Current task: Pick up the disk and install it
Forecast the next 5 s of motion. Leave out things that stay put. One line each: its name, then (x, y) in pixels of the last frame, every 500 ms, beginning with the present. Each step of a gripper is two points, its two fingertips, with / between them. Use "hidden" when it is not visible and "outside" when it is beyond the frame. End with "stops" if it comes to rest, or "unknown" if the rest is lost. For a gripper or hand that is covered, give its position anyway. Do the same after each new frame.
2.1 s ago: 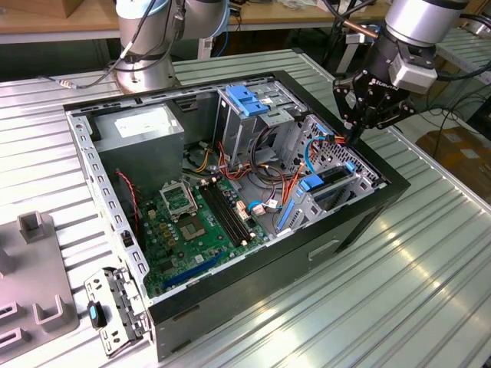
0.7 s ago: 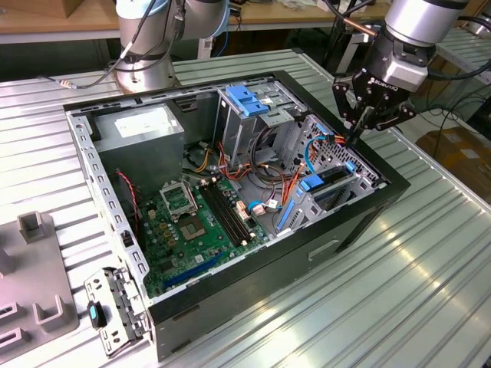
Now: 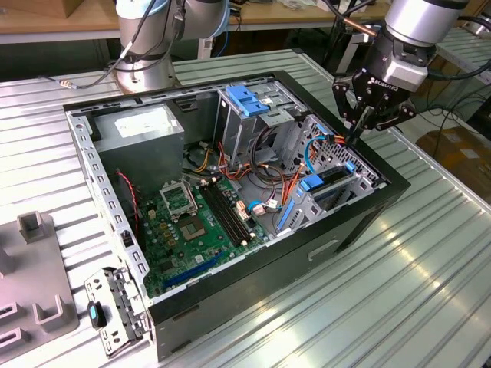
gripper: (348, 137)/(352, 138) (348, 137)/(352, 138) (349, 137)/(353, 138) (346, 139)/(350, 140) (345, 140)/(349, 141) (345, 140)/(349, 141) (345, 140)/(349, 142) (345, 140)/(349, 142) (345, 140)/(349, 143) (342, 142)/(345, 144) (339, 144)/(342, 147)

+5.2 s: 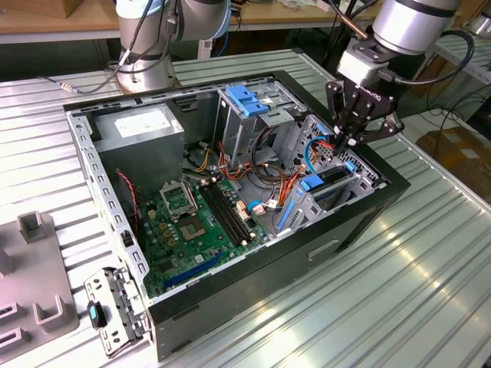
gripper: (340, 146)/(343, 148) (340, 149)/(343, 151) (339, 151)/(342, 154) (339, 152)/(342, 155) (340, 155)/(343, 157) (342, 157)/(345, 159) (340, 158)/(343, 161) stops

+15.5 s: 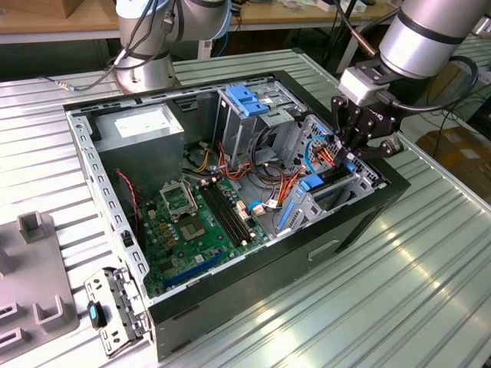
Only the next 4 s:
gripper: (341, 159)/(343, 161) (342, 160)/(342, 160) (342, 159)/(343, 159) (342, 159)/(343, 159) (341, 159)/(342, 159) (345, 150)/(346, 150) (347, 145)/(347, 146) (342, 147)/(343, 147) (342, 145)/(342, 145)

